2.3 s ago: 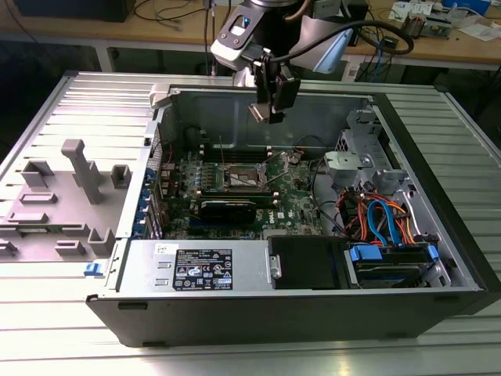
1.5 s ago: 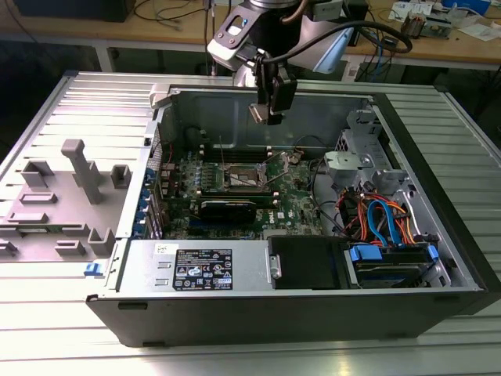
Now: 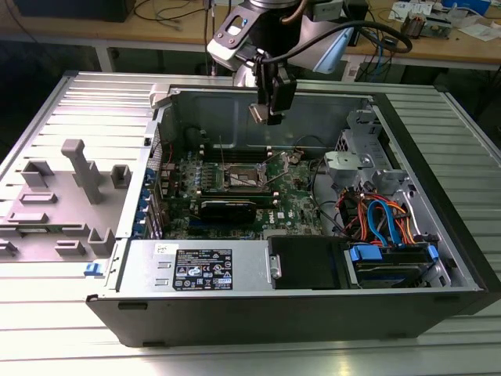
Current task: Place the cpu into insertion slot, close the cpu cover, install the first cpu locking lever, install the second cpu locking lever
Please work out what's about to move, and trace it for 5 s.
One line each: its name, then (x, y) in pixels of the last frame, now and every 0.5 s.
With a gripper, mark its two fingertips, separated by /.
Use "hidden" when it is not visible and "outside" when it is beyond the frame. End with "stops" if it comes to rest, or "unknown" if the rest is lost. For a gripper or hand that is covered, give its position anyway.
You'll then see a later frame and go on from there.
silver cpu chip: (263, 114) (263, 114) (263, 114) (263, 115) (262, 115) (262, 117) (262, 118) (262, 119) (262, 120) (262, 123) (262, 126)
gripper: (272, 124)/(264, 108) (272, 124)/(264, 108) (272, 125)/(264, 108) (272, 125)/(264, 109) (272, 126)/(264, 109) (272, 126)/(264, 110) (272, 127)/(264, 110) (271, 130)/(265, 114) (270, 132)/(265, 115) (270, 133)/(264, 117) (268, 136)/(264, 120)

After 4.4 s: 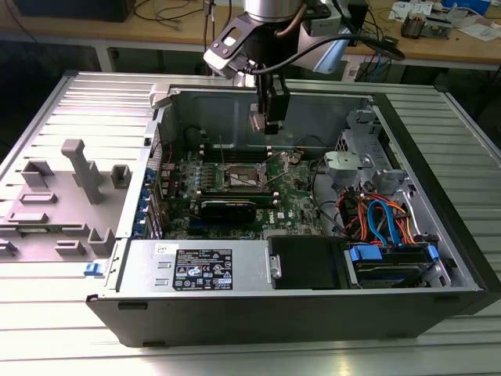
silver cpu chip: (262, 122) (262, 125) (261, 128) (259, 132) (258, 136) (256, 139) stops
gripper: (270, 133)/(265, 116) (269, 136)/(264, 119) (267, 140)/(264, 123) (264, 144)/(262, 128) (263, 147)/(262, 131) (261, 150)/(260, 134) stops

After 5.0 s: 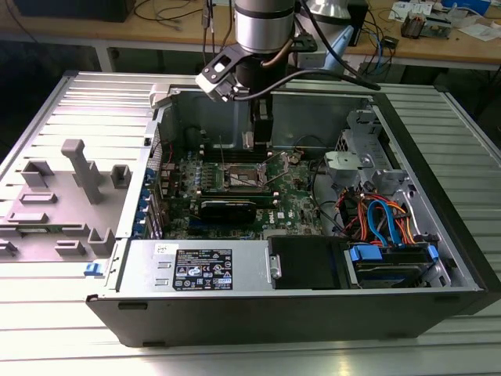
silver cpu chip: (254, 140) (253, 142) (252, 143) (252, 143) (252, 144) (252, 146) (252, 148) (251, 150) stops
gripper: (258, 152)/(257, 135) (257, 153)/(256, 137) (257, 154)/(255, 138) (257, 154)/(255, 138) (257, 155)/(255, 139) (257, 157)/(255, 141) (256, 161)/(254, 145) stops

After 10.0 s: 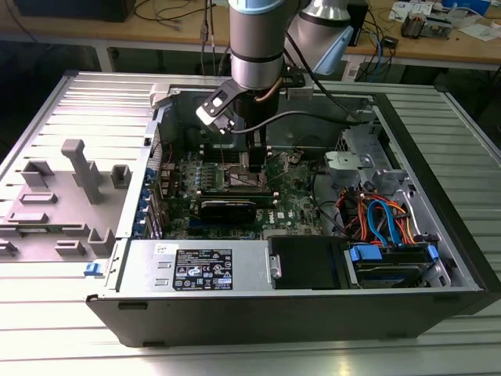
silver cpu chip: (250, 161) (247, 163) (245, 165) (244, 168) (243, 169) stops
gripper: (254, 171)/(253, 155) (252, 173)/(250, 157) (248, 175)/(247, 159) (247, 179)/(246, 163) (245, 180)/(244, 164) (245, 180)/(244, 164) stops

